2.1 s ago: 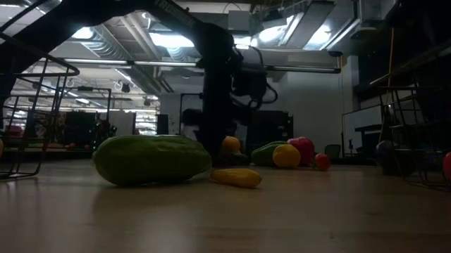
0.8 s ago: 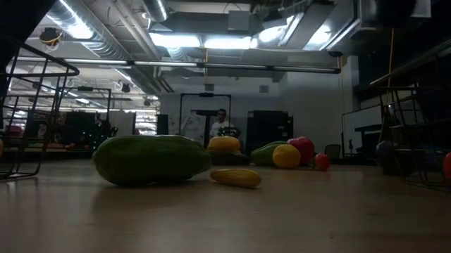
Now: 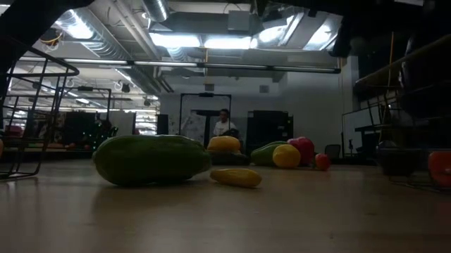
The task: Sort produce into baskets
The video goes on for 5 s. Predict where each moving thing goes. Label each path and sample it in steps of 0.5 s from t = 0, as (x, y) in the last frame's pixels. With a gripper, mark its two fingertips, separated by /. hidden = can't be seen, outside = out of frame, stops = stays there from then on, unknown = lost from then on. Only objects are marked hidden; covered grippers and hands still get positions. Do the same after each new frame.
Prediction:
dark green cucumber: (427, 88) (429, 152) (426, 162) stops
dark purple eggplant: (395, 158) (395, 158) (395, 158) (395, 158) (395, 158) (395, 158) (396, 158) (397, 158) (398, 158) (399, 157) (388, 145)
robot's left gripper: outside (450, 1)/outside outside outside outside outside (306, 32)/(313, 14) (306, 32)/(313, 14) (306, 32)/(313, 14) (306, 32)/(313, 14) (303, 37)/(309, 21)
robot's right gripper: outside outside outside outside outside/(342, 22) (353, 65)/(366, 73) (372, 115)/(385, 119) (382, 144)/(397, 145) (394, 161)/(409, 159) (397, 161)/(408, 160) (382, 150)/(394, 150)

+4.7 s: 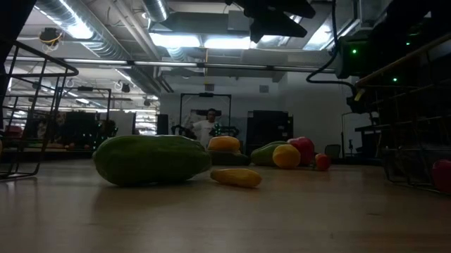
dark purple eggplant: (399, 157) (381, 138) (354, 73) (392, 38) (430, 85) (435, 148) (429, 162) stops
robot's left gripper: (306, 32)/(313, 14) (297, 43)/(304, 29) (266, 56)/(271, 48) (254, 68)/(257, 62) (243, 77)/(247, 70) (246, 74)/(249, 67) (262, 86)/(269, 78) (271, 118)/(285, 113) (275, 141)/(290, 137) (275, 141)/(290, 137) (276, 147)/(300, 139)
robot's right gripper: (397, 161)/(408, 160) (367, 134)/(378, 138) (333, 67)/(344, 85) (391, 13)/(380, 50) outside/(445, 25) outside/(444, 25) outside/(436, 27) outside/(430, 21) stops

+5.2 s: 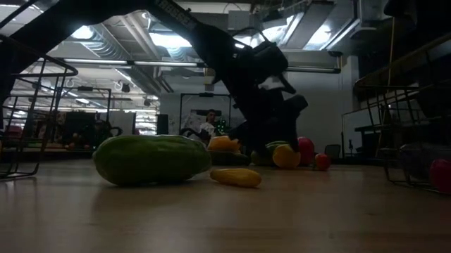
yellow lemon: (286, 156) (286, 156) (286, 156) (279, 141) (204, 41) hidden hidden hidden hidden hidden hidden
robot's left gripper: (272, 157)/(298, 151) (274, 165)/(300, 160) (279, 163)/(300, 159) (275, 148)/(291, 143) (215, 63)/(221, 47) outside outside outside outside outside (138, 32)/(126, 11)
robot's right gripper: outside/(430, 20) outside/(428, 19) outside/(426, 18) outside/(425, 17) outside/(421, 11) outside/(416, 10) outside/(415, 10) outside/(398, 16) outside/(389, 17) (322, 4)/(324, 41) (294, 41)/(309, 63)

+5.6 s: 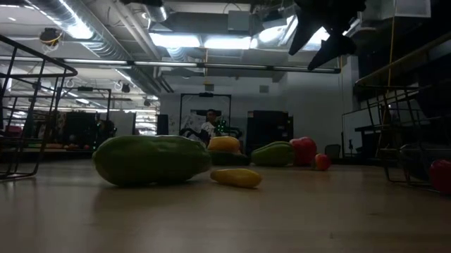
robot's left gripper: (164, 4)/outside (125, 15)/outside (109, 18)/outside (119, 31)/(108, 11) (122, 53)/(113, 36) (122, 61)/(112, 46) (121, 71)/(111, 58) stops
robot's right gripper: (292, 52)/(310, 68) (292, 52)/(310, 68) (291, 52)/(310, 68) (292, 55)/(311, 68) (292, 55)/(311, 68) (292, 55)/(311, 68) (282, 57)/(305, 70) (279, 100)/(305, 109) (282, 125)/(312, 131) (287, 140)/(318, 143) (290, 146)/(321, 149)

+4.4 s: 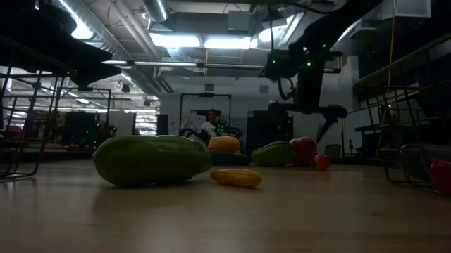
red bell pepper: (302, 151) (304, 151) (304, 151) (304, 151) (311, 126) (323, 93) (347, 63) (393, 28) (421, 48) (445, 81) hidden
robot's right gripper: (286, 138)/(317, 143) (290, 142)/(321, 145) (287, 156)/(318, 159) (291, 156)/(316, 158) (299, 135)/(326, 136) (306, 95)/(335, 100) (323, 62)/(358, 78) (368, 22)/(398, 53) outside outside outside

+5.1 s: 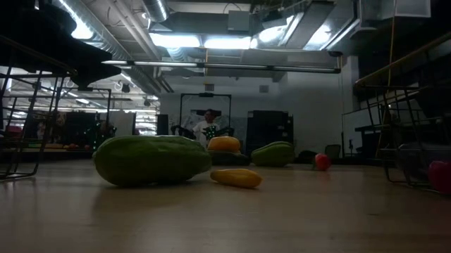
dark purple eggplant: (426, 162) (435, 162) (440, 162) stops
orange bell pepper: (224, 148) (224, 148) (224, 148) (224, 148) (224, 148) (224, 148) (225, 147) (225, 147) (229, 135) (237, 110) (259, 51)
robot's right gripper: outside outside/(368, 2) (239, 22)/(258, 35) (210, 90)/(227, 100) (207, 109)/(221, 117) (212, 128)/(227, 132) (215, 141)/(230, 142) (216, 144)/(232, 147) (220, 140)/(234, 143) (227, 106)/(241, 110) (247, 45)/(263, 54)

